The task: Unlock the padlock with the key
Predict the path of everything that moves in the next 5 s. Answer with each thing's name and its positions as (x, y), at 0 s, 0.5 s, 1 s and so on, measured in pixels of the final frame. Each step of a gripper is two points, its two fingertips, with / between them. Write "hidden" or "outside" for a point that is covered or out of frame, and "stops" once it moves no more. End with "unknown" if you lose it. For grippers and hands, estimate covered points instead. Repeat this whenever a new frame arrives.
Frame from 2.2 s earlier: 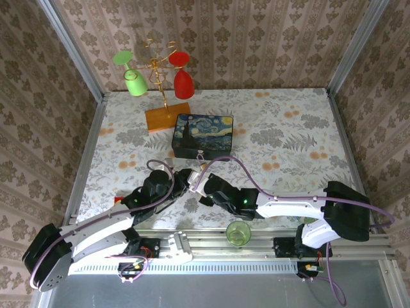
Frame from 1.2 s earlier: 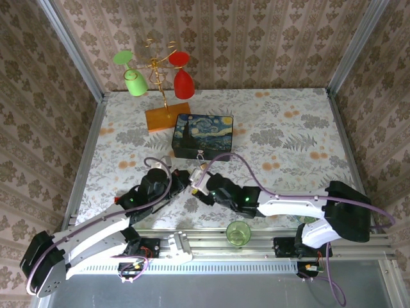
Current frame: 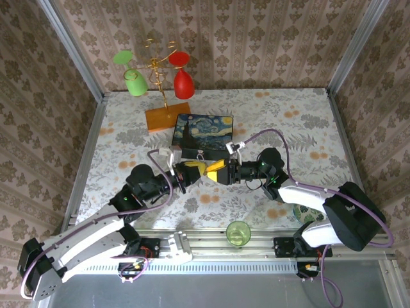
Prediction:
small silver key: hidden hidden hidden hidden (218, 172) (225, 173) (229, 175) (229, 174) (229, 174) (228, 175) (225, 176)
robot's left gripper: (204, 165)/(204, 165) (206, 163)/(206, 163) (207, 163)/(207, 163) (206, 164)/(208, 166) (186, 158)/(200, 164) (187, 166)/(204, 166) (196, 162)/(208, 162) (197, 161)/(207, 161) (200, 163)/(207, 163) (201, 162)/(207, 162) (205, 163)/(207, 163)
robot's right gripper: (208, 174)/(207, 170) (207, 174)/(207, 171) (207, 172)/(207, 171) (209, 174)/(209, 174) (218, 175)/(219, 175) (229, 176)/(229, 176) (229, 176)/(229, 176) (230, 175)/(230, 175) (230, 174)/(230, 174) (230, 175)/(230, 175) (227, 178)/(227, 178)

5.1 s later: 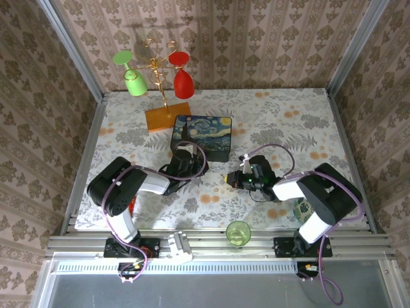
Starry Night tin box: (201, 138) (201, 137) (201, 135) (202, 136) (202, 136) (202, 136) (202, 137) (203, 137) (205, 139) (209, 141) (209, 141)
small silver key: (224, 176) (217, 174) (212, 170) (212, 169) (212, 167) (213, 166) (213, 164) (213, 164) (215, 165) (217, 170) (217, 173)
robot's right gripper: (225, 178)/(226, 178) (218, 176)/(218, 176) (213, 170)/(214, 171) (213, 170)/(214, 170) (213, 168)/(213, 169) (214, 166)/(214, 166) (215, 163)/(215, 164) (214, 163)/(214, 163) (216, 165)/(218, 170) (222, 170)/(227, 173) (218, 177)/(227, 173)

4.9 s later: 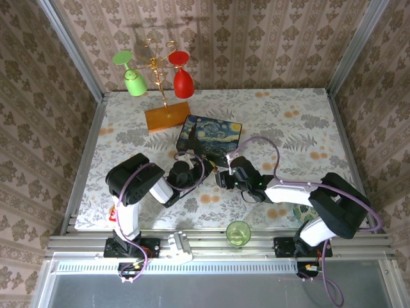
robot's left gripper: (213, 165)/(214, 164) (212, 166)/(213, 165) (212, 167)/(213, 166) (213, 169)/(214, 168) (212, 168)/(213, 167) (198, 170)/(201, 166) (199, 161)/(204, 160) (201, 169)/(208, 169) (201, 168)/(206, 168) (199, 165)/(204, 164) (200, 165)/(204, 164)
robot's right gripper: (217, 175)/(226, 173) (216, 178)/(224, 172) (215, 175)/(217, 173) (216, 177)/(216, 177) (215, 177)/(215, 177) (216, 179)/(216, 179) (215, 176)/(220, 174) (217, 173)/(222, 172) (210, 179)/(218, 174) (213, 175)/(220, 172) (214, 175)/(219, 172)

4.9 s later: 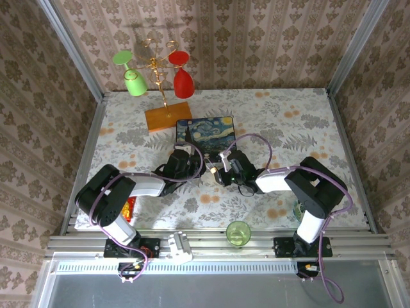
brass padlock: (211, 167) (210, 167) (209, 166) (209, 164) (209, 163) (208, 163) (207, 164) (208, 163) (209, 161) (211, 160) (213, 158)
robot's left gripper: (200, 165)/(204, 164) (200, 164)/(205, 164) (201, 164)/(205, 163) (197, 164)/(201, 163) (198, 161)/(202, 160) (196, 163)/(200, 162) (194, 163)/(198, 162) (192, 163)/(196, 162) (189, 146)/(194, 146) (202, 127)/(208, 130) (205, 137)/(209, 139)
robot's right gripper: (215, 174)/(219, 173) (210, 169)/(218, 165) (212, 173)/(214, 171) (213, 168)/(217, 165) (219, 169)/(230, 164) (210, 165)/(219, 161) (207, 162)/(213, 159) (207, 159)/(210, 158) (210, 157)/(210, 157) (213, 156)/(214, 156) (215, 157)/(215, 157)

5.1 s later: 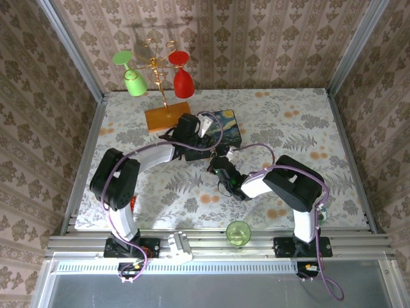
brass padlock: (213, 158) (215, 156) (218, 154) (227, 150) hidden hidden (259, 175) (263, 175) stops
small silver key: hidden hidden hidden hidden hidden hidden (259, 183) (265, 184) stops
robot's left gripper: (205, 137)/(209, 139) (205, 139)/(207, 141) (204, 140)/(206, 141) (205, 141)/(205, 142) (201, 141)/(203, 142) (187, 128)/(196, 131) (173, 140)/(183, 141) (168, 148)/(178, 148) (143, 147)/(163, 145) (115, 155)/(138, 152) (120, 149)/(142, 147)
robot's right gripper: (215, 157)/(215, 158) (216, 156)/(216, 156) (219, 154)/(219, 155) (230, 148)/(230, 148) (244, 159)/(244, 159) (255, 167)/(256, 167) (259, 169)/(259, 169) (263, 169)/(266, 168) (261, 149)/(279, 150) (290, 142)/(311, 147) (281, 142)/(303, 145)

